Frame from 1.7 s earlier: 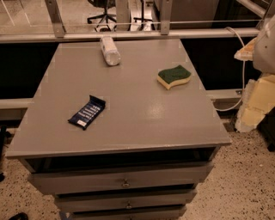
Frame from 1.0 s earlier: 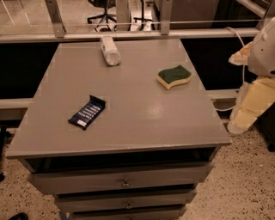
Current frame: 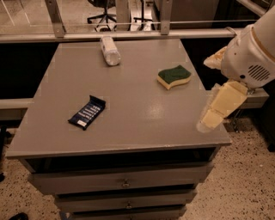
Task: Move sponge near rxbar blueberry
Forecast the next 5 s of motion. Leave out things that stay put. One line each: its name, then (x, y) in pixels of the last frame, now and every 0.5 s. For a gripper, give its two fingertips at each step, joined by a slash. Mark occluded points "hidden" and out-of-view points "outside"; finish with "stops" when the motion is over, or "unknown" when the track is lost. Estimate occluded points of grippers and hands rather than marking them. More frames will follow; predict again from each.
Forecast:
green and yellow sponge: (174, 77) (174, 77) (174, 77) (174, 77) (174, 77) (174, 76) (174, 75) (173, 72) (171, 64) (169, 56) (168, 54)
robot gripper: (201, 128)/(204, 63) (186, 118)/(196, 61) (170, 108)/(187, 60) (161, 99)/(183, 59) (164, 93)/(188, 60) (167, 88)/(189, 62) (169, 84)/(184, 67) (171, 80)/(181, 67) (169, 72)/(179, 58) (168, 65)/(178, 49) (167, 62)/(177, 46)

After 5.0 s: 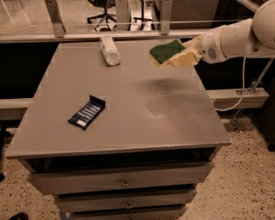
green and yellow sponge: (168, 54) (150, 59) (141, 67) (136, 77) (131, 87) (127, 95) (122, 101) (118, 105) stops
robot gripper: (167, 62)/(177, 46) (151, 67)/(160, 50) (143, 75)/(151, 57) (139, 85)/(145, 66) (135, 94)/(139, 75) (131, 102)/(134, 82) (127, 108)/(130, 87) (123, 111)/(126, 90) (122, 113)/(124, 91) (123, 112)/(125, 90) (126, 116)/(132, 81)

